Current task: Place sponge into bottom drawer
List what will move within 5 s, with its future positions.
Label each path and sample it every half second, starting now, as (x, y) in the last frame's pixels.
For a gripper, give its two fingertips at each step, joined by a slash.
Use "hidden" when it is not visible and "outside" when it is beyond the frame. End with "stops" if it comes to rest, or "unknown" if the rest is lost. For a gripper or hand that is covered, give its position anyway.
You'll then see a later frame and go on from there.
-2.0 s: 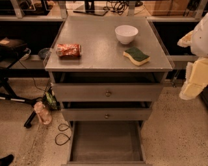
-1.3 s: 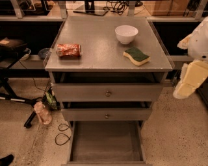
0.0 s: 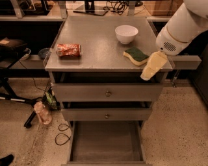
robot gripper with yellow fingers: (144, 78)/(161, 40) (139, 72)/(156, 37) (130, 61)/(145, 31) (130, 61)/(146, 31) (132, 60)/(146, 31) (133, 59)/(147, 31) (135, 58)/(148, 31) (136, 58)/(148, 31) (138, 59)/(150, 32) (138, 63)/(150, 36) (137, 65)/(149, 40)

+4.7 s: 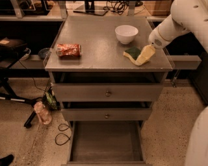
green and yellow sponge: (136, 56) (136, 56) (136, 56) (135, 55) (135, 55) (134, 55) (133, 54) (138, 51) (146, 53) (152, 54) (154, 57)
robot gripper with yellow fingers: (138, 64)/(150, 38) (137, 66)/(149, 41) (137, 65)/(146, 45) (137, 64)/(144, 50) (137, 63)/(143, 53) (137, 63)/(142, 52) (136, 62)/(141, 51) (143, 60)/(146, 48) (153, 63)/(155, 49) (160, 65)/(160, 50) (161, 70)/(163, 53)

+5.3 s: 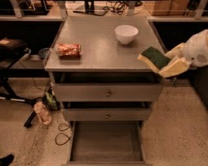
green and yellow sponge: (155, 60) (153, 70) (149, 80) (144, 91) (142, 94) (140, 100) (136, 112) (133, 119) (131, 126) (132, 127) (131, 129)
robot gripper with yellow fingers: (162, 75)/(165, 56) (157, 84)/(163, 66) (152, 95)/(159, 78) (147, 105)/(154, 89) (145, 107)/(152, 92) (143, 113)/(149, 98) (139, 124)/(146, 110) (136, 131)/(143, 117) (134, 138)/(140, 124) (134, 139)/(141, 125) (133, 141)/(140, 128)

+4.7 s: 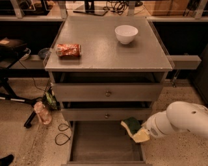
green and yellow sponge: (132, 127) (131, 130) (128, 132) (124, 133) (124, 132) (124, 131) (122, 132) (120, 133) (119, 135) (118, 136) (118, 136)
robot gripper with yellow fingers: (135, 140)/(141, 126) (133, 141)/(140, 129) (128, 143)/(136, 131) (124, 144)/(131, 133) (124, 142)/(131, 131) (124, 141)/(130, 130) (122, 141)/(128, 130) (120, 142)/(126, 132) (119, 143)/(125, 133) (119, 144)/(125, 134) (119, 144)/(124, 134)

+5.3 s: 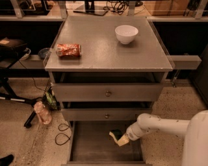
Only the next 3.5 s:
green and yellow sponge: (117, 137) (118, 138) (118, 140) (118, 141) (119, 142) (120, 143) stops
robot gripper with yellow fingers: (119, 145)/(124, 135) (119, 146)/(124, 136) (119, 148)/(124, 138) (119, 149)/(124, 140) (119, 149)/(125, 141) (120, 150)/(126, 142) stops

